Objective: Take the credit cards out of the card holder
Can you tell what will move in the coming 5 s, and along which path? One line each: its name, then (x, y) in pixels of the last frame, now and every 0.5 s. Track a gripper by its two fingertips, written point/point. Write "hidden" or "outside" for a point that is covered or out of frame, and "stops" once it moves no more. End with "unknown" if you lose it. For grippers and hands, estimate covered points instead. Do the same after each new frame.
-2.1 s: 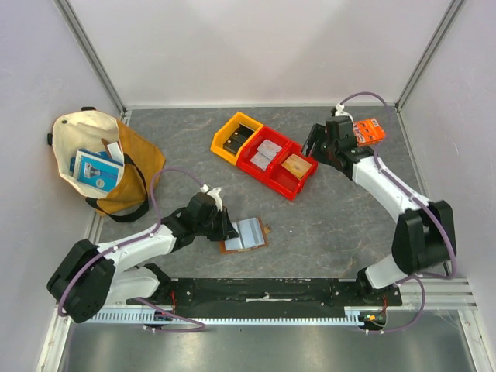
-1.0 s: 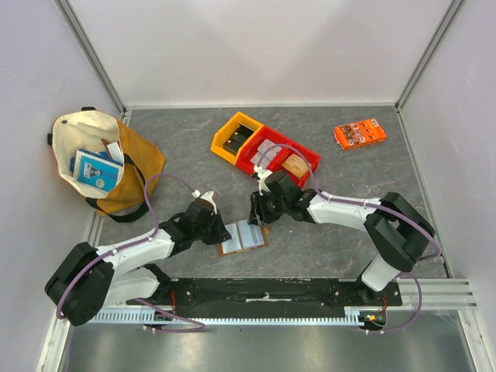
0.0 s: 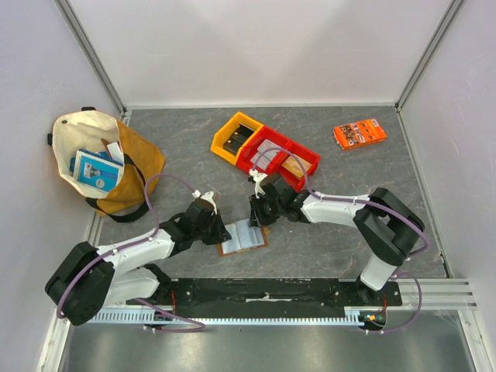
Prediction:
white credit card: (250, 234) (246, 236) (236, 238) (228, 241) (226, 242) (226, 242) (226, 241) (227, 241) (229, 239) stops
robot's left gripper: (230, 237)/(230, 237) (231, 238)/(231, 238) (228, 238)/(228, 238) (216, 231)/(217, 231) (216, 235)/(216, 235) (219, 239)/(219, 239) stops
robot's right gripper: (250, 224)/(252, 223) (240, 228)/(244, 226) (229, 233)/(233, 231) (222, 238)/(231, 233) (227, 236)/(234, 233) (229, 235)/(234, 233) (231, 233)/(233, 233) (231, 234)/(231, 234) (236, 231)/(236, 231) stops

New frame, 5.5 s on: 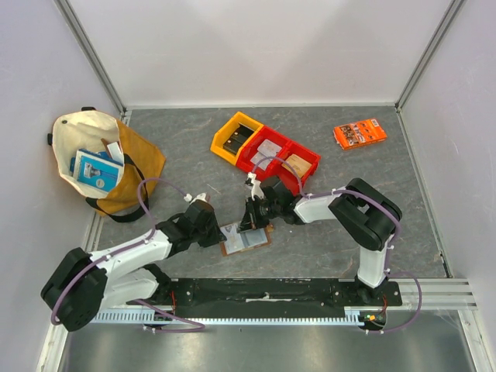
brown card holder: (245, 237) (249, 236) (250, 235) (251, 234) (252, 234) (254, 233) (256, 233) stops
white credit card: (233, 239) (237, 237) (238, 236) (239, 236) (240, 235) (242, 234) (244, 234) stops
robot's left gripper: (225, 239)/(225, 239) (227, 239)/(227, 239) (226, 238)/(226, 238) (233, 233)/(233, 233) (234, 234)/(234, 234) stops
robot's right gripper: (240, 230)/(240, 230) (246, 227)/(246, 227) (246, 227)/(246, 227) (246, 227)/(246, 227) (247, 227)/(247, 227) (249, 227)/(249, 227) (252, 227)/(252, 227) (256, 225)/(256, 225) (259, 223)/(260, 223) (254, 226)/(255, 226) (254, 226)/(254, 227)

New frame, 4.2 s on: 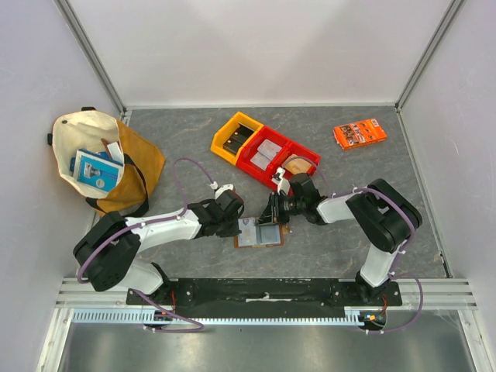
white credit card: (247, 232) (247, 232) (248, 232) (248, 232) (251, 232) (254, 232) (256, 231) (262, 230) (270, 215) (278, 196) (279, 191)
robot's left gripper: (237, 233)/(237, 233) (237, 233)/(237, 233) (237, 233)/(237, 233) (237, 233)/(237, 233) (238, 233)/(238, 233) (238, 233)/(238, 233) (238, 233)/(238, 233) (238, 233)/(238, 233) (234, 235)/(236, 234) (237, 209)/(253, 208) (260, 205)/(269, 206)
robot's right gripper: (256, 224)/(258, 224) (254, 226)/(254, 226) (253, 228)/(255, 228) (255, 230)/(255, 230) (257, 230)/(257, 230) (263, 230)/(263, 230) (261, 225)/(263, 225) (263, 224)/(263, 224) (279, 212)/(279, 212) (286, 192)/(286, 192) (288, 188)/(288, 188)

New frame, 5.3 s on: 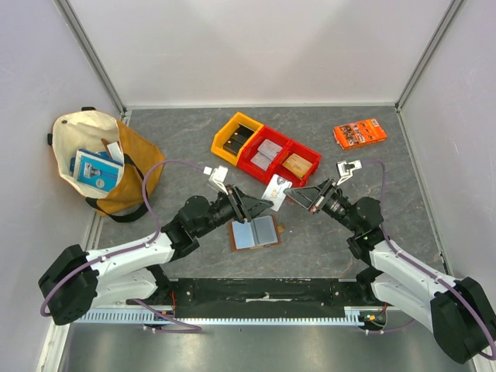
white credit card: (277, 192) (267, 191) (256, 207) (255, 223) (251, 207) (265, 160) (269, 147) (268, 148) (268, 147) (270, 147) (268, 140)
robot's left gripper: (268, 202)/(272, 202) (262, 199)/(262, 199) (246, 214)/(246, 214) (245, 228)/(245, 228) (234, 209)/(242, 221) (173, 182)/(198, 185) (166, 181)/(191, 183) (167, 182)/(192, 184) stops
robot's right gripper: (285, 190)/(285, 190) (280, 195)/(285, 194) (277, 208)/(285, 192) (264, 225)/(264, 213) (257, 212)/(257, 212) (274, 157)/(274, 157) (274, 146)/(274, 146) (275, 144)/(276, 145) (277, 142)/(277, 142) (281, 144)/(281, 144) (278, 137)/(278, 137)

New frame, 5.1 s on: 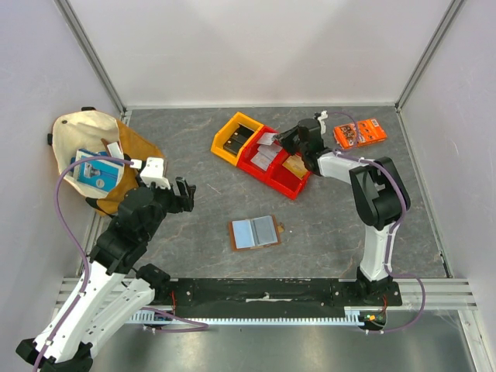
white credit card: (268, 139) (269, 149) stops
robot's left gripper: (170, 183)/(194, 185) (171, 183)/(194, 185) (175, 184)/(199, 187) (214, 205)/(231, 206) (233, 235)/(243, 234) (236, 241)/(238, 241) (237, 242)/(238, 242) (238, 242)/(238, 242) (233, 243)/(235, 243) (232, 234)/(237, 232) (239, 236)/(240, 236)
robot's right gripper: (277, 136)/(277, 136) (276, 135)/(279, 139) (282, 129)/(295, 138) (259, 185)/(275, 184) (261, 218)/(274, 215) (263, 226)/(274, 223) (263, 229)/(272, 227) (252, 227)/(260, 225) (232, 244)/(241, 240) (252, 220)/(264, 216) (258, 225)/(269, 221)

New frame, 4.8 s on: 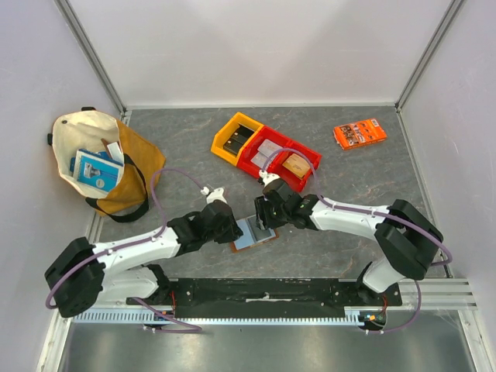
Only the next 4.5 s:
black credit card: (260, 229) (260, 229) (259, 229) hidden hidden (243, 234) (243, 234) (243, 233) (247, 233) (261, 230)
robot's left gripper: (240, 233)/(241, 232) (235, 241)/(236, 241) (235, 243)/(236, 243) (235, 243)/(236, 243) (231, 241)/(232, 241) (233, 238)/(234, 238) (235, 238)/(235, 238) (235, 240)/(235, 240) stops
robot's right gripper: (257, 224)/(268, 220) (259, 226)/(269, 223) (258, 229)/(266, 226) (252, 227)/(261, 224) (239, 240)/(248, 237) (247, 226)/(254, 225) (248, 227)/(253, 226) (248, 228)/(249, 228) (253, 227)/(253, 227) (265, 224)/(265, 224)

